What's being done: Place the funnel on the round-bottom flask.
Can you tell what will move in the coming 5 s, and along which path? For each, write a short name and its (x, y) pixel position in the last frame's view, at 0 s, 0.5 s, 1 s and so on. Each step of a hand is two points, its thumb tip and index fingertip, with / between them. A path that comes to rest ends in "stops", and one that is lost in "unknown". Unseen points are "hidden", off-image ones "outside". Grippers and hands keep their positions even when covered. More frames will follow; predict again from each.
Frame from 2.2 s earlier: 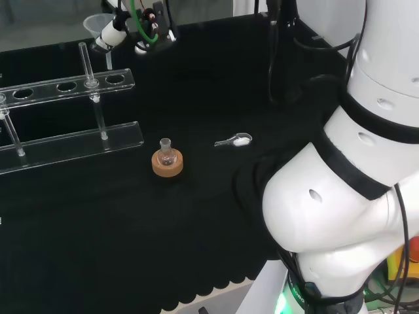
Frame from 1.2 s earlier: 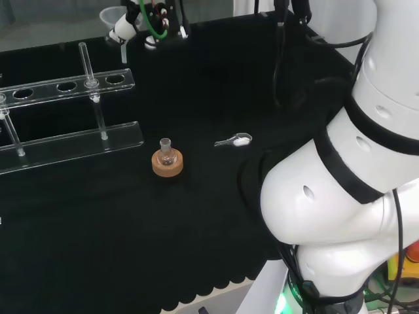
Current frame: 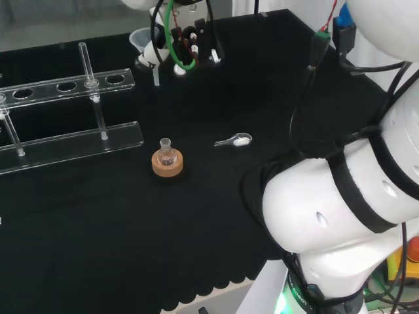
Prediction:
translucent plastic funnel: (148, 50) (164, 59) (168, 70) (167, 80) (167, 87) (166, 95) (164, 99) (162, 100) (161, 96) (158, 91) (157, 93)
white and black robot hand: (140, 65)/(154, 60) (155, 72)/(169, 68) (160, 84)/(173, 80) (158, 94)/(171, 90) (158, 101)/(171, 96) (158, 107)/(170, 103) (156, 112)/(168, 107) (154, 114)/(167, 109) (154, 111)/(166, 105) (150, 107)/(163, 101) (148, 108)/(161, 103)

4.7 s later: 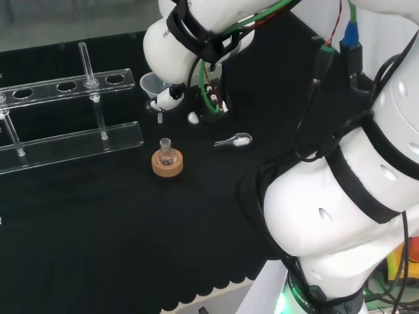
translucent plastic funnel: (158, 91) (156, 95) (159, 101) (161, 106) (164, 109) (164, 110) (165, 111) (165, 114) (165, 117) (165, 120) (163, 124)
white and black robot hand: (149, 107)/(162, 101) (147, 109)/(160, 104) (150, 115)/(163, 110) (152, 120)/(165, 115) (155, 123)/(168, 118) (156, 124)/(168, 119) (156, 125)/(168, 120) (156, 127)/(168, 122) (156, 130)/(169, 125) (156, 134)/(168, 128) (154, 139)/(166, 133)

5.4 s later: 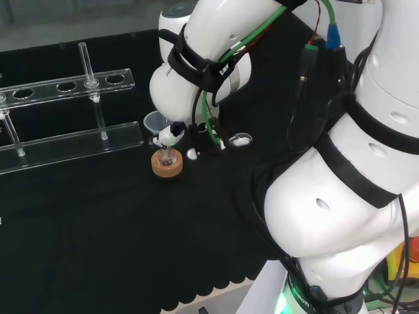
white and black robot hand: (153, 143)/(165, 137) (153, 144)/(165, 138) (153, 145)/(165, 139) (154, 146)/(166, 140) (156, 146)/(167, 139) (156, 146)/(167, 139) (156, 147)/(167, 140) (156, 148)/(168, 142) stops

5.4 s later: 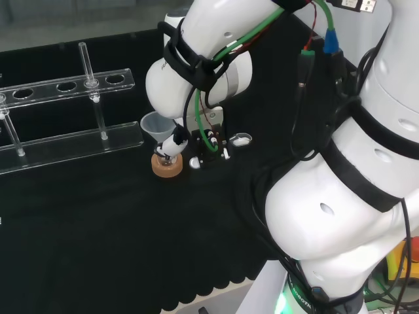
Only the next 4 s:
white and black robot hand: (158, 150)/(168, 143) (157, 152)/(168, 143) (157, 152)/(169, 143) (159, 152)/(171, 141) (157, 145)/(170, 131) (153, 134)/(169, 115) (147, 115)/(167, 89) (140, 100)/(161, 68) (129, 104)/(147, 68)

